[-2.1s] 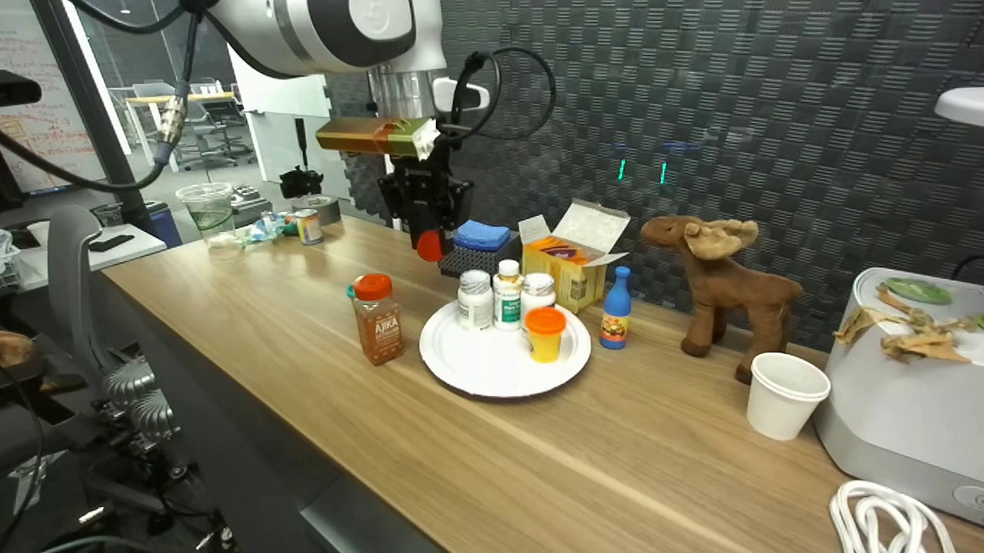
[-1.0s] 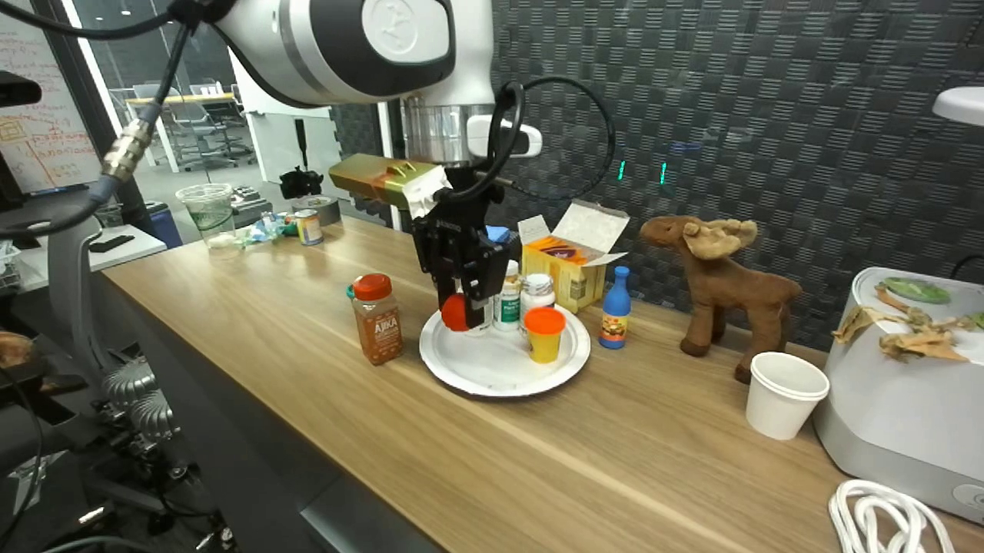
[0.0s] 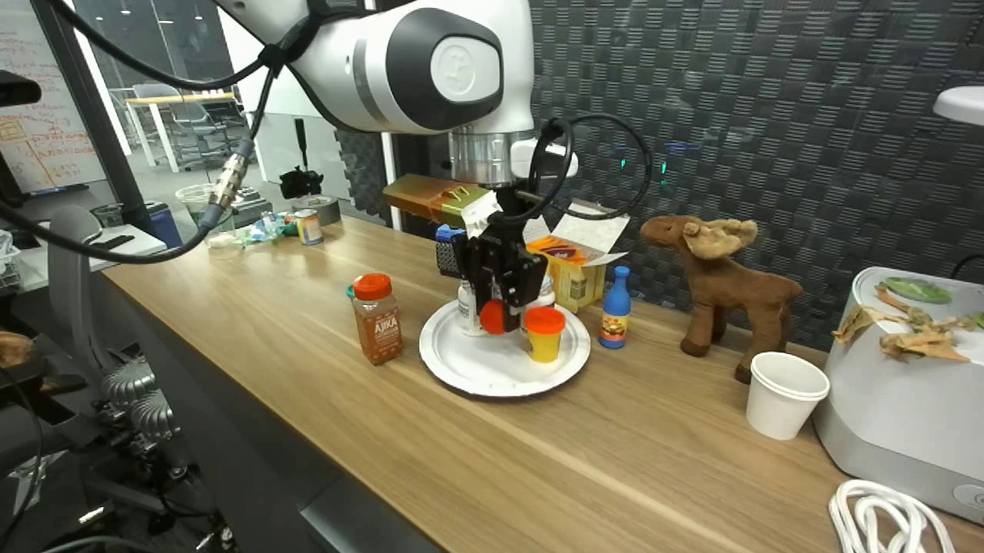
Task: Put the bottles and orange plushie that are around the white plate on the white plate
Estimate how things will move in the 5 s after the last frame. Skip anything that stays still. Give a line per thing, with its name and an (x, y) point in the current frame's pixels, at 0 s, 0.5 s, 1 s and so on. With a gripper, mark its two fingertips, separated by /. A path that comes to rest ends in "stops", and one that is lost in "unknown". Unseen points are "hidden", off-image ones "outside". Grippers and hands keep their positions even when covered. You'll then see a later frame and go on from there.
spice bottle with red lid: (377, 320) (377, 320) (377, 320) (377, 320) (377, 320) (377, 320) (377, 320) (378, 320) (380, 314) (404, 299) (430, 296)
gripper: (512, 329)/(486, 316) (534, 306)/(486, 284) (532, 268)/(483, 250) (487, 225)/(444, 213) (414, 252)/(379, 237) (387, 287)/(353, 270) (388, 297)/(350, 276) (381, 306)/(358, 293) (382, 301)/(360, 290) (403, 279)/(381, 268) (435, 279)/(411, 268)

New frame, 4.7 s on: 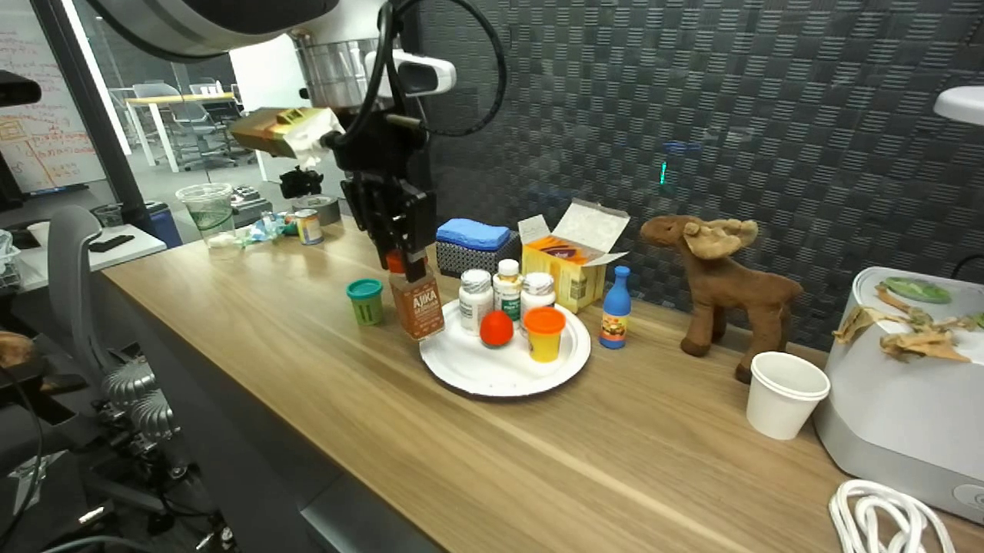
spice bottle with red lid: (414, 293) (438, 298) (452, 315) (472, 324) (480, 330) (482, 330) (484, 331) stops
gripper: (416, 278)/(392, 268) (441, 280)/(417, 270) (455, 300)/(432, 288) (476, 309)/(453, 296) (486, 316)/(462, 302) (487, 315)/(463, 302) (490, 316)/(465, 303) (495, 319)/(465, 304) (501, 311)/(453, 288) (422, 276)/(390, 257) (390, 267)/(359, 249)

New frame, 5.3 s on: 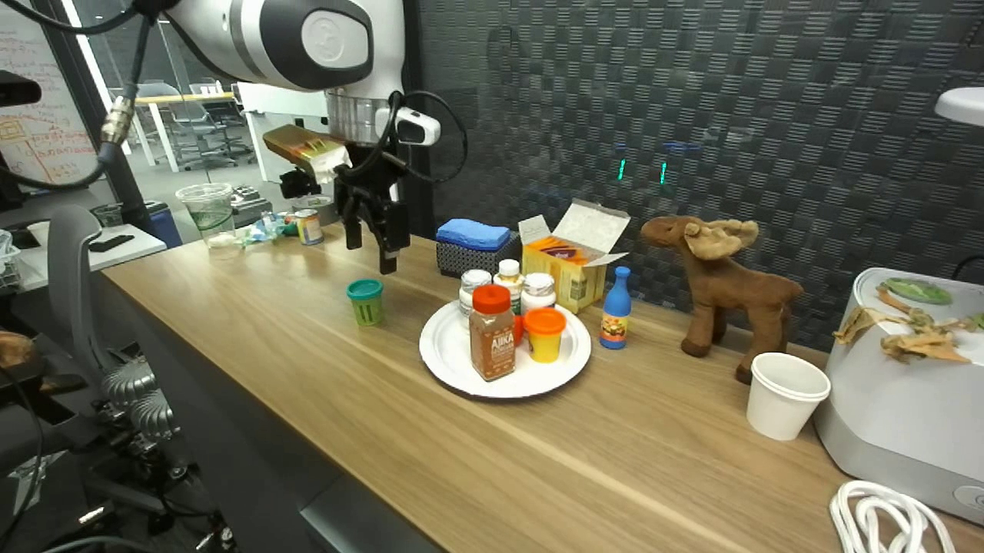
green tub with teal lid: (366, 301) (366, 301) (366, 301) (366, 302) (369, 301) (377, 295) (387, 291) (419, 303) (441, 311) (444, 307) (447, 304)
gripper: (388, 272)/(355, 250) (380, 280)/(347, 255) (371, 293)/(336, 270) (379, 299)/(342, 279) (379, 306)/(349, 291) (390, 295)/(368, 287) (395, 288)/(374, 282) (434, 306)/(414, 300) (452, 306)/(432, 299) (453, 308)/(432, 301) (462, 302)/(437, 297)

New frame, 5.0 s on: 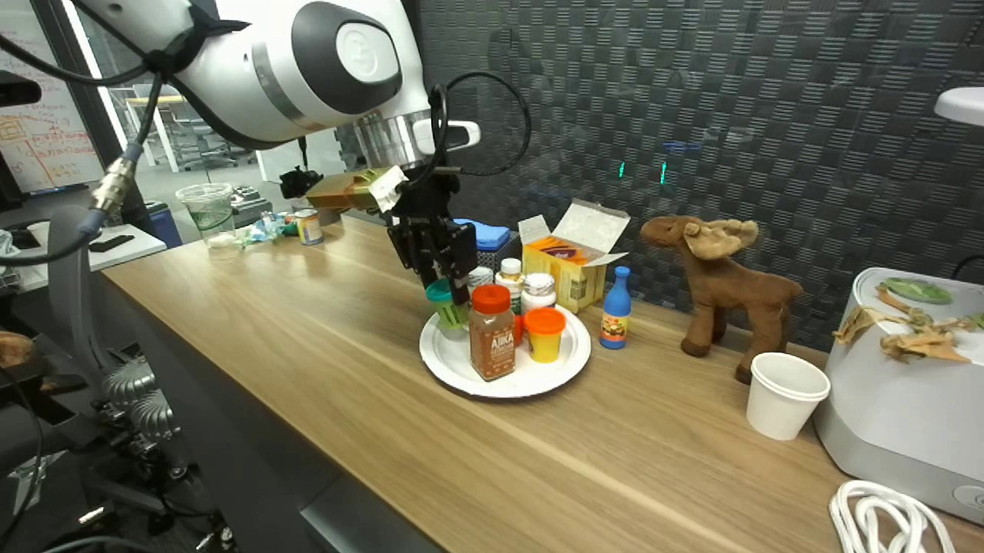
green tub with teal lid: (447, 304) (445, 307) (444, 309) (446, 310) (449, 310) (459, 326) stops
gripper: (462, 302)/(437, 297) (464, 301)/(435, 298) (460, 312)/(427, 311) (472, 309)/(437, 309) (469, 309)/(434, 310) (470, 312)/(430, 312) (485, 300)/(423, 302) (489, 278)/(426, 283) (501, 245)/(436, 250) (548, 249)/(482, 242) (599, 266)/(540, 249)

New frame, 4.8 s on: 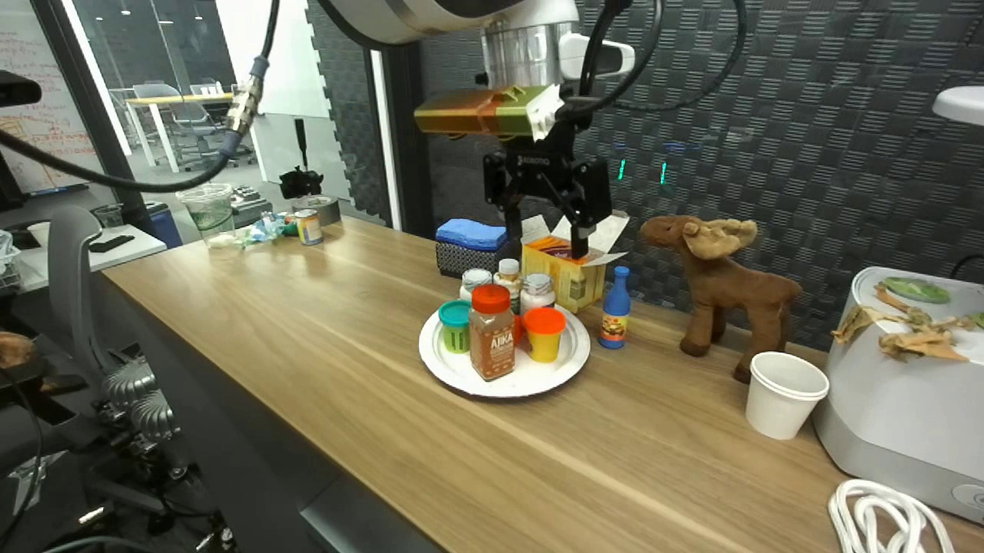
blue bottle: (615, 310) (615, 310) (615, 310) (615, 310) (615, 310) (612, 298) (606, 278) (577, 270) (539, 284) (519, 303) (514, 317)
gripper: (580, 257)/(519, 242) (620, 272)/(562, 253) (637, 281)/(582, 260) (652, 290)/(599, 267) (645, 293)/(615, 279) (636, 286)/(625, 281) (630, 263)/(619, 258) (594, 237)/(584, 234) (554, 256)/(545, 251) (534, 276)/(526, 270) (528, 292)/(520, 285)

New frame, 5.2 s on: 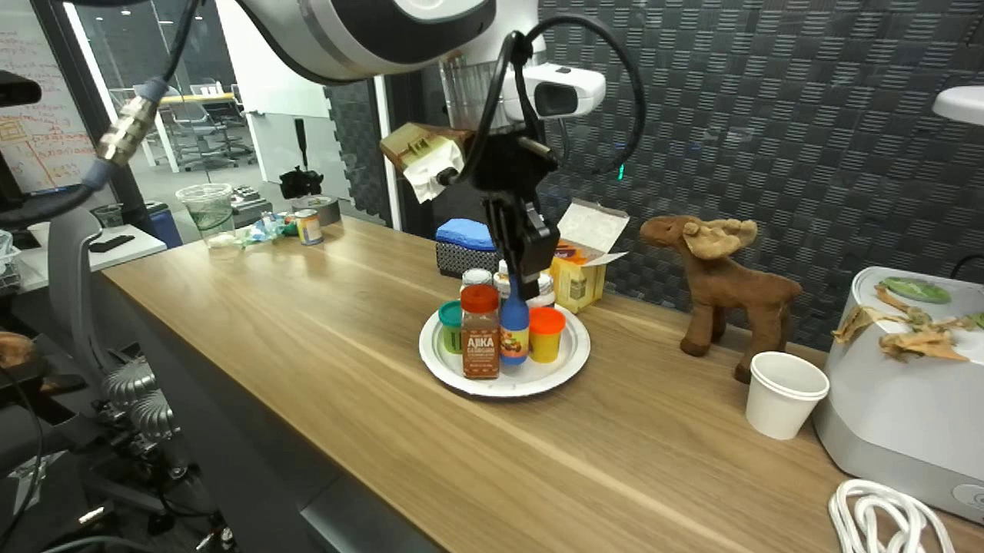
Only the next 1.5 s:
gripper: (530, 298)/(522, 291) (531, 314)/(523, 306) (531, 318)/(523, 311) (544, 316)/(516, 292)

